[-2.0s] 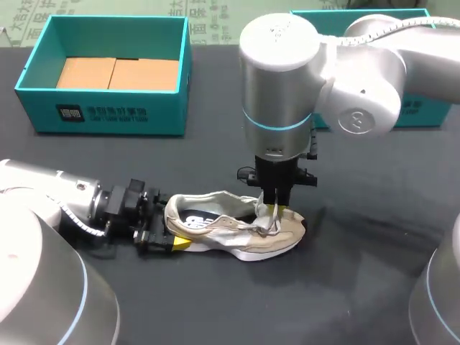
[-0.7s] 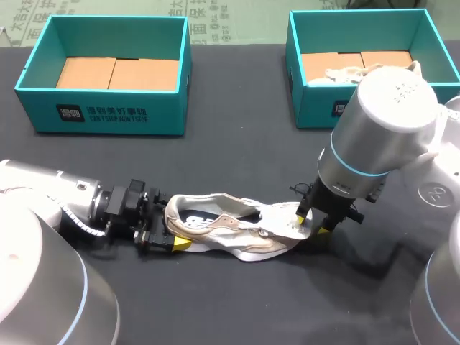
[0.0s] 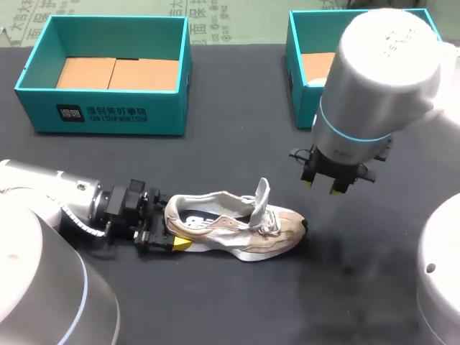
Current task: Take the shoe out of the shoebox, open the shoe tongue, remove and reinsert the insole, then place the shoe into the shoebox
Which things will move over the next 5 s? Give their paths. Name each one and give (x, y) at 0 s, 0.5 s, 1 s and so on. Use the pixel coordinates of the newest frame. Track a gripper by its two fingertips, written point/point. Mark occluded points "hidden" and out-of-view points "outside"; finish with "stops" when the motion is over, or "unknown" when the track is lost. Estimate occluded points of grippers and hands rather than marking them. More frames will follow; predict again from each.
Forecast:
robot's right gripper: (312, 184)/(331, 190) (280, 161)/(282, 161) (245, 166)/(246, 165) (217, 181)/(218, 180) (208, 188)/(208, 186) (199, 194)/(199, 192) (190, 206)/(191, 205) (193, 214)/(194, 213) (195, 221)/(195, 220) (204, 221)/(205, 220) (218, 222)/(218, 220)

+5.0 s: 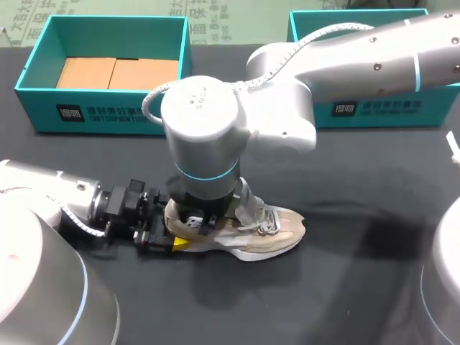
black insole with white logo: (231, 226) (231, 226) (231, 226) (231, 227) (231, 224) (230, 220) (228, 217) (222, 216) (216, 214) (212, 213) (212, 213)
robot's right gripper: (218, 222)/(218, 220) (222, 224)/(227, 211) (221, 234)/(225, 220) (223, 237)/(225, 232) (224, 232)/(225, 230) (230, 220)/(231, 217) (220, 209)/(220, 206) (201, 209)/(200, 206) (198, 211)/(196, 193) (205, 201)/(201, 173) (197, 203)/(193, 180)

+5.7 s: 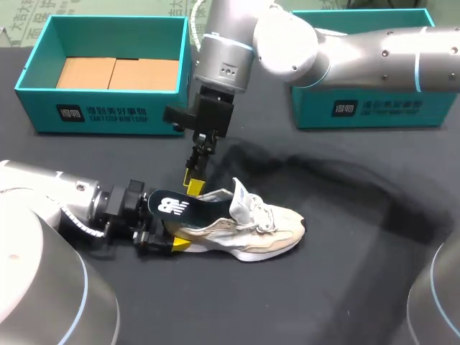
black insole with white logo: (212, 213) (212, 213) (212, 213) (212, 213) (212, 213) (210, 212) (200, 202) (191, 189) (182, 166) (189, 162) (193, 129)
robot's right gripper: (192, 195)/(189, 186) (195, 198)/(191, 194) (195, 206)/(191, 203) (198, 210)/(194, 209) (194, 214)/(190, 213) (191, 214)/(189, 214) (176, 198)/(175, 197) (175, 191)/(174, 190) (159, 164)/(158, 163) (175, 157)/(173, 156) (178, 116)/(176, 114)

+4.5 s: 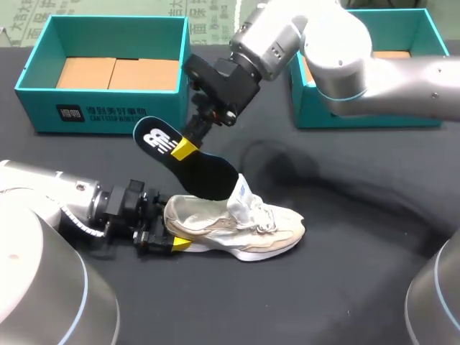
black insole with white logo: (189, 162) (193, 129) (213, 137) (250, 126) (263, 130) (276, 123) (306, 120) (324, 124) (333, 130) stops
robot's left gripper: (195, 211)/(191, 241) (195, 211)/(191, 241) (195, 211)/(191, 241) (195, 211)/(191, 241) (195, 211)/(191, 241) (195, 211)/(191, 241) (195, 211)/(191, 241) (195, 211)/(191, 241) (195, 211)/(191, 241) (193, 212)/(187, 243) (177, 212)/(172, 244)
robot's right gripper: (175, 157)/(173, 156) (178, 116)/(176, 114) (199, 120)/(197, 118) (247, 107)/(245, 105) (252, 110)/(251, 109) (269, 99)/(268, 98) (304, 98)/(303, 96) (321, 97)/(320, 96) (330, 107)/(329, 105) stops

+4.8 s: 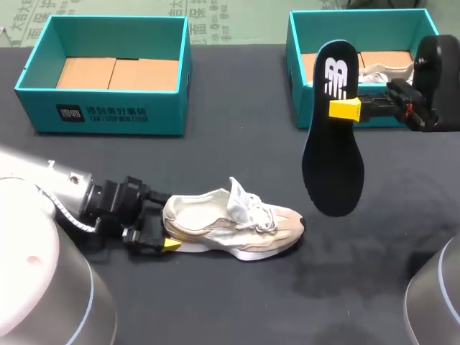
robot's left gripper: (184, 210)/(180, 242) (174, 209)/(167, 241) (168, 212)/(160, 244) (164, 203)/(157, 238) (166, 204)/(158, 240) (165, 197)/(159, 233) (174, 184)/(167, 220) (189, 170)/(185, 205) (201, 171)/(197, 206) (215, 183)/(212, 215) (218, 198)/(218, 213)

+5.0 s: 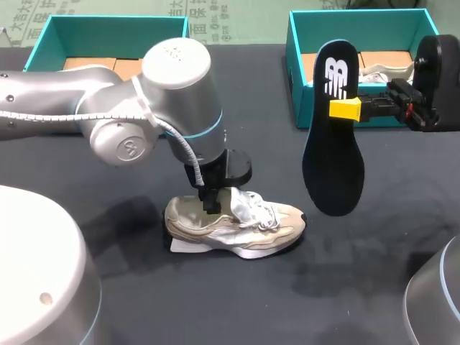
beige and white sneaker: (234, 224) (234, 224) (232, 222) (226, 224) (220, 225) (213, 227) (223, 233) (230, 238) stops
robot's left gripper: (218, 198)/(218, 213) (221, 206)/(221, 207) (222, 199)/(222, 200) (227, 192)/(225, 193) (224, 194)/(223, 195) (225, 200)/(224, 200) (234, 210)/(232, 210) (248, 219)/(246, 219) (279, 197)/(248, 202) (280, 145)/(241, 163) (269, 131)/(235, 154)

